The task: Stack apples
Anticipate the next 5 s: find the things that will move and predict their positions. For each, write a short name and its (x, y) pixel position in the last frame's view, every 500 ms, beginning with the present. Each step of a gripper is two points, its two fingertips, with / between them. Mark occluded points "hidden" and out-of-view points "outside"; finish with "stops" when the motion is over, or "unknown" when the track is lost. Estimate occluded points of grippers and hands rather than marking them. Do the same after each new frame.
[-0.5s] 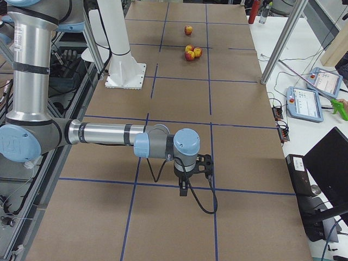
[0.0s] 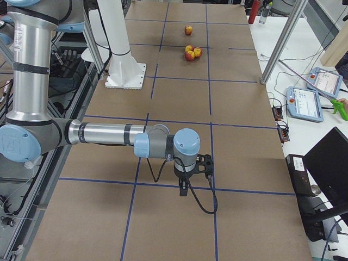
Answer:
red-yellow apple: (188, 30) (188, 30) (188, 30) (188, 30) (188, 30) (188, 30) (188, 30) (188, 30) (190, 29) (192, 32) (192, 40)
robot's left gripper: outside (197, 3)/(196, 7) (193, 22)/(191, 26) (191, 26)/(190, 30) (190, 27)/(189, 31) (189, 30)/(188, 34) (189, 31)/(188, 35) (189, 31)/(188, 35) (191, 31)/(189, 34) (192, 36)/(192, 38) (191, 47)/(191, 50)

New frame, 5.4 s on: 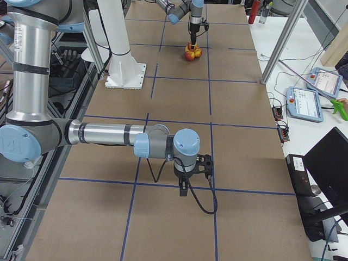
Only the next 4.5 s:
robot's left gripper: (192, 48)/(193, 51) (193, 48)/(193, 51) (192, 49)/(192, 52) (191, 48)/(192, 53) (191, 45)/(192, 50) (193, 29)/(193, 33) (193, 12)/(190, 16) outside/(193, 2) outside outside

